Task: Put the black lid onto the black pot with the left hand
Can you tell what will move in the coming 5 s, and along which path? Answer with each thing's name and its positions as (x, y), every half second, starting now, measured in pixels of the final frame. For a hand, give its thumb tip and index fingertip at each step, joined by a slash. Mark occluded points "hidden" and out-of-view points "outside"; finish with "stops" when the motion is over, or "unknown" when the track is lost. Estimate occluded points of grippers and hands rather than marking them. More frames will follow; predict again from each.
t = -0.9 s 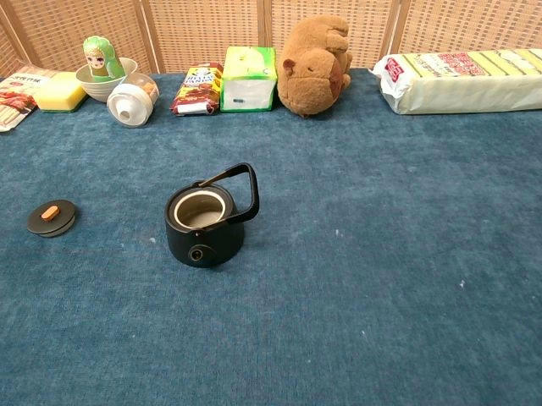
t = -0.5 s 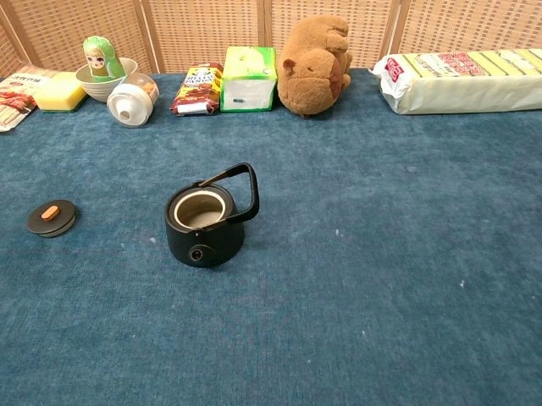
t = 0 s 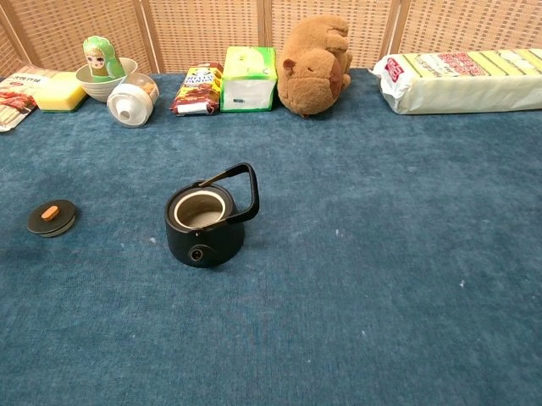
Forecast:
black lid with wooden knob: (52, 218) (52, 218) (52, 218) (52, 218) (52, 218) (52, 218) (52, 218) (51, 218) (48, 216) (60, 181) (114, 159)
left robot hand: outside (51, 227)/(92, 150) (45, 227)/(86, 172) (34, 232)/(83, 186) (30, 233)/(79, 188) (28, 238)/(78, 193) (31, 239)/(80, 196) (32, 236)/(79, 202) (31, 233)/(76, 201) (41, 199)/(90, 166) (93, 177)/(147, 146)

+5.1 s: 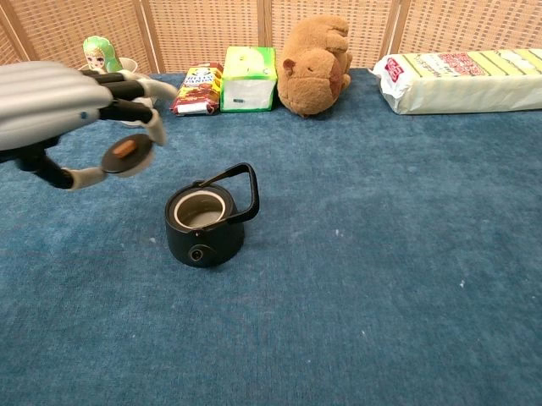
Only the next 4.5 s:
black lid with wooden knob: (127, 156) (170, 181) (183, 199) (193, 203) (199, 204) stops
left robot hand: (105, 173)/(160, 143) (147, 197)/(202, 172) (160, 214)/(214, 190) (167, 218)/(228, 181) (166, 213)/(241, 145) (168, 188)/(241, 108) (200, 177)/(267, 102) (207, 178)/(270, 107) (193, 177)/(256, 107) (180, 156)/(245, 77)

